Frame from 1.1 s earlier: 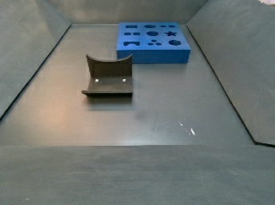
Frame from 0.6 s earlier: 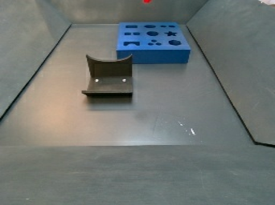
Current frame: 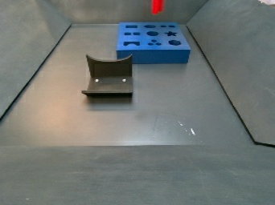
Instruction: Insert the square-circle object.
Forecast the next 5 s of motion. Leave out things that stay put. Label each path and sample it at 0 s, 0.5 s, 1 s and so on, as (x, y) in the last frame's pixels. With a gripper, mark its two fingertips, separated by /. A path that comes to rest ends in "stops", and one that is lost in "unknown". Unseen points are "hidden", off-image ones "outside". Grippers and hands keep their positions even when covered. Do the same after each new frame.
red two-pronged square-circle peg: (158, 3) (167, 5) (168, 8) (168, 10) (171, 12) (171, 12) (169, 12) (168, 12) (171, 12) (171, 14) (171, 15)
robot gripper: outside outside (172, 3)/(168, 1) (171, 6)/(168, 4) (172, 8)/(170, 6) (172, 8)/(171, 6) (171, 8)/(169, 5) (170, 9)/(168, 6) (173, 9)/(171, 6) (173, 11)/(170, 8) (172, 14)/(170, 11)

